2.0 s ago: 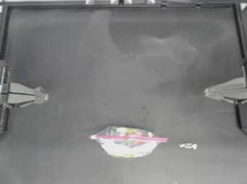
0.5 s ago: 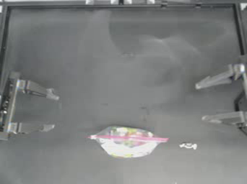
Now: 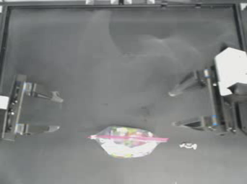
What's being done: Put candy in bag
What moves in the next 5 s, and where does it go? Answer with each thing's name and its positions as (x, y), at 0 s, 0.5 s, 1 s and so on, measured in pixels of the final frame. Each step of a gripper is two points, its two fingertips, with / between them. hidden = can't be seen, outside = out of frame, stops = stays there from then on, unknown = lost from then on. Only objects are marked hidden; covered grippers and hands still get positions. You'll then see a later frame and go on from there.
left gripper: (63, 101)/(60, 127) (67, 103)/(64, 128) (69, 107)/(66, 133) (71, 111)/(67, 137) (74, 116)/(69, 141) (73, 116)/(68, 141) stops
right gripper: (169, 95)/(172, 124) (147, 103)/(148, 134) (133, 110)/(134, 139) (119, 117)/(120, 145) (105, 124)/(105, 151) (96, 126)/(96, 152) (92, 128)/(94, 153) (90, 125)/(92, 150) (89, 125)/(91, 149) (90, 127)/(91, 147) (90, 130)/(91, 145)

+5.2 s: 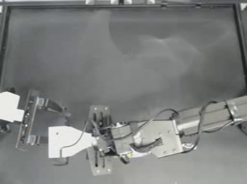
left gripper: (71, 116)/(67, 141) (71, 116)/(67, 141) (71, 116)/(67, 141) (71, 115)/(67, 140) (72, 114)/(67, 140) (77, 117)/(72, 141) (84, 118)/(80, 142) (89, 120)/(86, 145) (92, 123)/(89, 145) (93, 126)/(91, 142) (94, 130)/(93, 138)
right gripper: (90, 131)/(91, 144) (91, 134)/(92, 141) (92, 136)/(92, 139) (93, 135)/(93, 138) (94, 134)/(95, 137) (95, 135)/(95, 137) (98, 134)/(99, 136) stops

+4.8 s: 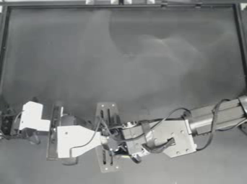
left gripper: (94, 129)/(93, 139) (95, 131)/(94, 138) (95, 133)/(95, 136) stops
right gripper: (100, 134)/(100, 136) (100, 134)/(100, 136) (100, 134)/(100, 136) (100, 134)/(101, 136) (102, 133)/(102, 136) (103, 133)/(104, 136) (106, 132)/(107, 135) (112, 131)/(113, 134) (121, 132)/(121, 135) (129, 133)/(129, 135) (137, 133)/(137, 136)

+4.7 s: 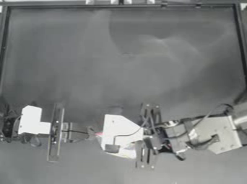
clear candy bag with pink zipper: (127, 142) (127, 142) (127, 142) (127, 142) (127, 142) (127, 142) (128, 142) (129, 140) (130, 132) (128, 123) (127, 113)
left gripper: (95, 134)/(95, 135) (95, 134)/(95, 135) (96, 134)/(96, 135) (96, 134)/(96, 135) (96, 134)/(96, 136) (96, 134)/(96, 136) (97, 134)/(97, 136) (97, 132)/(97, 133) (98, 123)/(98, 125) (97, 116)/(97, 117) (96, 108)/(96, 110)
right gripper: (133, 133)/(133, 136) (141, 134)/(140, 136) (149, 134)/(148, 137) (155, 135)/(155, 137) (162, 135)/(161, 137) (166, 135)/(165, 138) (169, 135)/(168, 137) (171, 132)/(170, 135) (171, 127)/(170, 130) (169, 118)/(169, 120) (167, 109)/(167, 111)

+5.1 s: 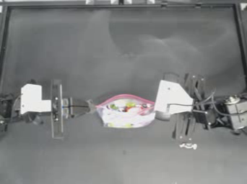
clear candy bag with pink zipper: (127, 111) (126, 112) (126, 113) (126, 114) (126, 116) (125, 116) (125, 116) (125, 116) (127, 116) stops
left gripper: (96, 106)/(96, 108) (97, 108)/(97, 109) (99, 109)/(99, 110) (101, 110)/(101, 112) (104, 113)/(104, 115) (107, 115)/(107, 116) stops
right gripper: (167, 106)/(166, 109) (165, 107)/(165, 109) (163, 109)/(162, 111) (159, 111)/(159, 114) (155, 112)/(155, 115) (153, 113)/(152, 115) (152, 112)/(151, 116) (151, 110)/(150, 118) (157, 100)/(152, 122) (169, 100)/(163, 122) (180, 116)/(175, 138)

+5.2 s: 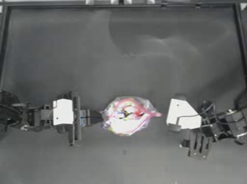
white wrapped candy: (188, 146) hidden hidden hidden hidden hidden hidden hidden hidden (156, 124) hidden
right gripper: (184, 121)/(179, 143) (184, 125)/(180, 146) (185, 129)/(181, 149) (185, 132)/(182, 152) (185, 136)/(183, 151) (185, 141)/(184, 149) (186, 144)/(185, 148) (187, 141)/(186, 145) (183, 132)/(183, 136) (159, 122)/(159, 126) (141, 115)/(141, 119)

